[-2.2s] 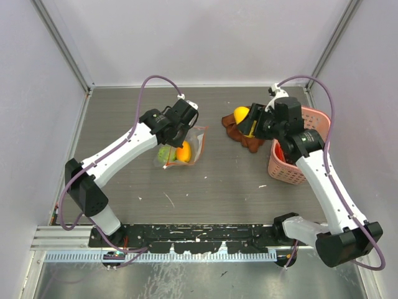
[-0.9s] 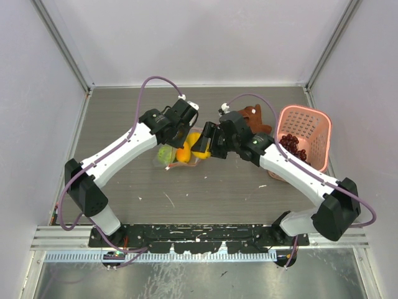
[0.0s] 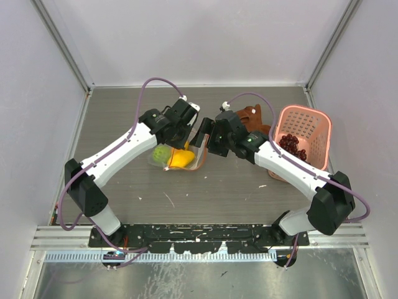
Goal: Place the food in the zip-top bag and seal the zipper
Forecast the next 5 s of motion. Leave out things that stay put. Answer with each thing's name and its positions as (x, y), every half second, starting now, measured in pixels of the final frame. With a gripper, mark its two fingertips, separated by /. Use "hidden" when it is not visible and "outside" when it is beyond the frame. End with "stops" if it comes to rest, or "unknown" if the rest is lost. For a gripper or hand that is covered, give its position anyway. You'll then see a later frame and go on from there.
yellow mango: (181, 158) (183, 159) (185, 159) (183, 159) (181, 159) (174, 159) (169, 159) stops
orange fruit: (182, 150) (187, 150) (194, 150) (194, 148) (191, 147) (185, 146) (181, 147) stops
bumpy green fruit: (161, 154) (168, 155) (178, 157) (178, 158) (176, 158) (170, 158) (165, 158) stops
robot's left gripper: (179, 145)/(180, 146) (179, 144)/(179, 144) (176, 143)/(177, 143) (175, 141)/(175, 141) (172, 143)/(172, 143) (168, 138)/(169, 138) (166, 138)/(166, 138) (164, 140)/(165, 140) stops
robot's right gripper: (191, 144)/(208, 150) (191, 153)/(204, 156) (202, 148)/(203, 148) (206, 129)/(207, 129) (205, 131)/(211, 130) (229, 119)/(245, 120) (268, 134)/(285, 139) (280, 151)/(296, 159) (275, 161)/(290, 170) (271, 164)/(286, 173) (269, 166)/(281, 174)

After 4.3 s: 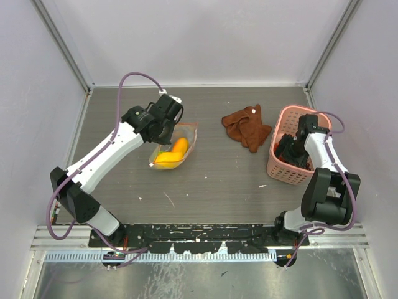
clear zip-top bag: (174, 146) (174, 146) (173, 146) (173, 146) (173, 146) (174, 146) (175, 146) (178, 145) (179, 148) (180, 152) (183, 155)
yellow mango: (168, 160) (168, 160) (168, 160) (168, 159) (168, 159) (168, 159) (170, 160) (173, 158) (175, 158) (177, 160) (178, 163)
watermelon slice: (282, 153) (282, 152) (283, 151) (283, 148) (284, 143) (282, 124) (236, 127) (207, 139) (196, 150) (196, 152) (197, 149)
robot's left gripper: (163, 140)/(163, 140) (162, 139)/(162, 139) (161, 139)/(162, 139) (161, 139)/(162, 139) (162, 140)/(162, 140) (163, 140)/(163, 140) (166, 139)/(166, 139) (171, 137)/(171, 138) (178, 138)/(178, 138) (180, 144)/(180, 144) (185, 149)/(185, 149)
robot's right gripper: (273, 162)/(288, 171) (270, 166)/(282, 174) (270, 165)/(281, 173) (275, 155)/(287, 163) (281, 147)/(293, 155) (274, 133)/(287, 140) (233, 135)/(246, 139) (200, 151)/(211, 153) (192, 166)/(204, 168) (192, 164)/(204, 168) (190, 154)/(206, 161)

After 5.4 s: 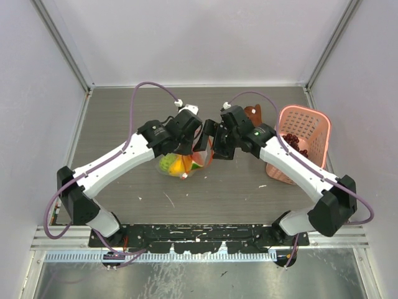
clear zip-top bag: (185, 155) (187, 156) (191, 148) (186, 144) (185, 143) (184, 141) (185, 141) (182, 143) (178, 146) (174, 149) (171, 149)
yellow mango: (180, 164) (182, 166) (189, 163) (186, 162) (184, 160) (183, 159) (184, 158) (179, 159) (172, 161) (165, 162) (163, 162)
orange fruit: hidden (193, 152) hidden hidden hidden hidden hidden hidden hidden (173, 150) hidden
bumpy green fruit: (168, 163) (171, 161) (180, 162) (176, 162) (175, 163) (176, 163) (177, 163) (171, 163) (163, 162) (155, 161) (153, 162)
watermelon slice: (197, 153) (195, 157) (192, 148) (186, 145) (185, 142) (190, 143) (192, 143) (189, 145) (185, 147) (181, 149) (178, 149)
robot's left gripper: (187, 149)/(187, 149) (187, 148)/(187, 148) (182, 143)/(182, 143) (170, 139)/(170, 139) (165, 139)/(165, 139) (165, 136)/(168, 137) (168, 133)/(171, 134) (167, 131)/(167, 132) (164, 133)/(164, 133) (160, 134)/(160, 134) (155, 133)/(156, 133)
robot's right gripper: (195, 150)/(213, 156) (206, 154)/(216, 157) (209, 145)/(209, 145) (208, 135)/(208, 135) (207, 133)/(207, 133) (201, 132)/(201, 132) (201, 132)/(201, 132) (209, 129)/(209, 129) (204, 128)/(213, 128) (246, 118)/(265, 123) (284, 137)/(302, 147)

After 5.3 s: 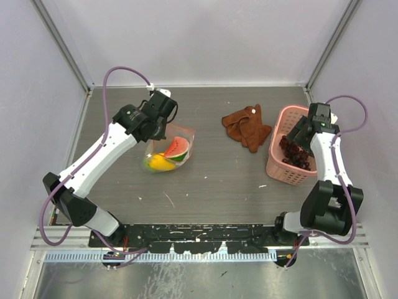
clear zip-top bag: (170, 148) (170, 148) (170, 148) (171, 148) (174, 149) (178, 149) (183, 148) (188, 149) stops
yellow mango: (162, 162) (162, 162) (162, 163) (163, 163) (167, 163) (171, 164) (177, 163) (182, 163) stops
bumpy green fruit: (153, 163) (153, 163) (153, 163) (154, 163) (156, 164) (158, 165) (162, 166) (168, 167) stops
watermelon slice: (177, 149) (177, 149) (177, 149) (178, 149) (181, 148) (184, 147) (188, 146) (193, 147) (196, 149) stops
dark red grape bunch: (291, 146) (291, 146) (291, 146) (292, 145) (288, 133) (285, 121) (267, 112) (225, 115) (197, 131) (188, 141) (187, 144)
robot's left gripper: (156, 134)/(156, 134) (156, 134)/(156, 134) (156, 134)/(157, 135) (156, 135)/(157, 135) (158, 136)/(159, 136) (170, 137)/(170, 137) (176, 136)/(176, 136) (180, 136)/(180, 136) stops
robot's right gripper: (292, 142)/(308, 153) (293, 152)/(301, 157) (298, 152)/(298, 152) (297, 150)/(297, 151) (305, 129)/(305, 129) (304, 118)/(304, 118) (274, 106)/(274, 106) (233, 105)/(233, 105) (199, 125)/(199, 125) (190, 137)/(190, 137) (186, 134)/(191, 134)

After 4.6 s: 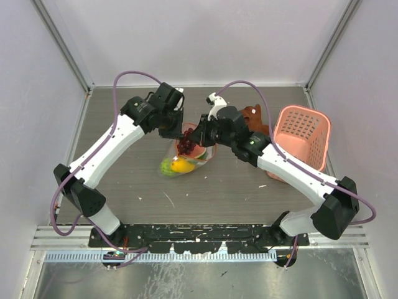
clear zip-top bag: (188, 150) (187, 150) (187, 150) (184, 150) (181, 150) stops
dark red grape bunch: (187, 142) (187, 145) (186, 144) (184, 143) stops
dark red grape bunch: hidden hidden hidden hidden (294, 164) (294, 164) (294, 164) (294, 164) (289, 146) (285, 129) (270, 115)
robot's left gripper: (181, 138)/(182, 138) (181, 139)/(181, 139) (178, 138)/(179, 138) (172, 136)/(173, 136) (165, 137)/(165, 137) (163, 137)/(164, 137) (163, 137)/(163, 137) (163, 138)/(164, 138) stops
robot's right gripper: (190, 137)/(190, 137) (184, 135)/(193, 134) (189, 133)/(203, 131) (217, 122)/(237, 121) (265, 124)/(287, 130) (288, 143)/(308, 154) (282, 162)/(301, 172) (289, 167)/(294, 169) (299, 147)/(303, 149) (297, 126)/(302, 129) (270, 114)/(274, 115)

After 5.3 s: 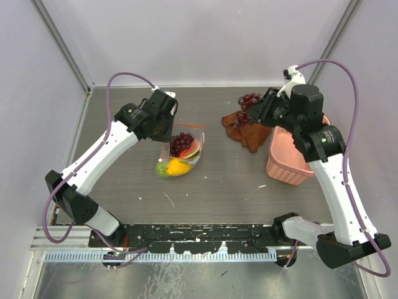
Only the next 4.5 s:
clear zip-top bag: (181, 150) (181, 150) (181, 151) (181, 151) (181, 151) (182, 152) (183, 152) (184, 152) (190, 154) (195, 156)
yellow mango: (178, 167) (178, 168) (178, 168) (178, 168) (178, 168) (178, 169) (181, 171) (184, 172) (191, 173) (198, 174)
bumpy green fruit: (164, 168) (164, 168) (164, 168) (164, 168) (164, 168) (164, 168) (168, 170) (173, 173) (178, 176) (181, 178)
watermelon slice: (190, 149) (190, 150) (190, 151) (190, 151) (190, 151) (191, 153) (191, 154) (192, 155) (198, 154) (204, 153)
dark red grape bunch: (181, 144) (182, 145) (182, 146) (182, 147) (181, 148) (181, 149) (182, 150) (184, 150) (189, 151) (193, 151)
dark red grape bunch: (248, 110) (202, 118) (188, 133) (181, 142) (179, 143) (181, 145) (182, 145) (183, 145) (189, 147) (194, 148)
robot's left gripper: (167, 139)/(167, 139) (168, 139)/(169, 139) (169, 140)/(170, 140) (169, 140)/(170, 140) (169, 140)/(169, 140) (169, 140)/(169, 140) (169, 140)/(169, 140) (167, 141)/(167, 141) (174, 147)/(175, 147) (179, 144)/(179, 144)
robot's right gripper: (248, 110)/(252, 110) (204, 119)/(208, 118) (184, 137)/(187, 136) (177, 148)/(180, 147) (176, 145)/(189, 145) (187, 136)/(206, 134) (198, 143)/(203, 143) (198, 142)/(198, 142) (211, 142)/(211, 142) (215, 139)/(215, 139)

